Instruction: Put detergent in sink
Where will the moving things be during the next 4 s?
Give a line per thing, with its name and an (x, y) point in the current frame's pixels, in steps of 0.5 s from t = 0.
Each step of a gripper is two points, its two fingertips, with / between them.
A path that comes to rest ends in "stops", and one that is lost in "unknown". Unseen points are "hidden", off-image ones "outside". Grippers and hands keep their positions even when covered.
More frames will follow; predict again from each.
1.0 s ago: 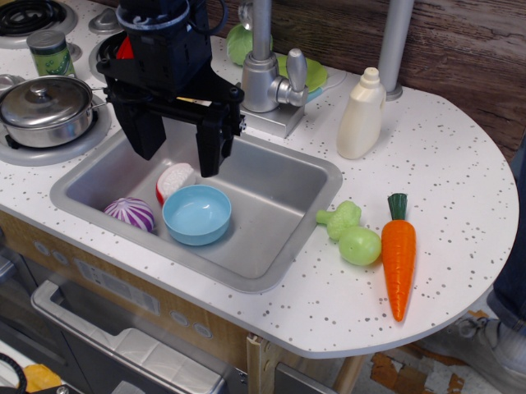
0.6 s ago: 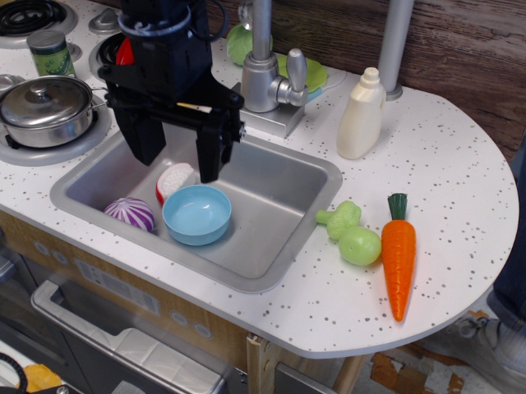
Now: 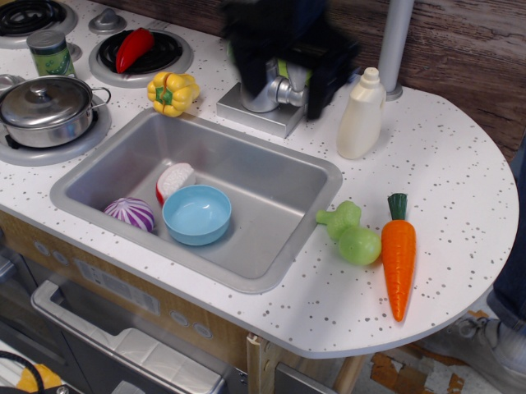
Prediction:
cream detergent bottle: (361, 117) (361, 117) (361, 117) (360, 119) (359, 122) (346, 129) (288, 148) (244, 169) (258, 199)
black gripper: (255, 97)/(313, 117) (319, 62)/(372, 86) (340, 64)/(386, 88) (348, 75)/(387, 97) (346, 93)/(380, 110) (333, 110)/(362, 124) (275, 129)/(303, 143) (230, 151)/(258, 165) (244, 185)/(270, 199)

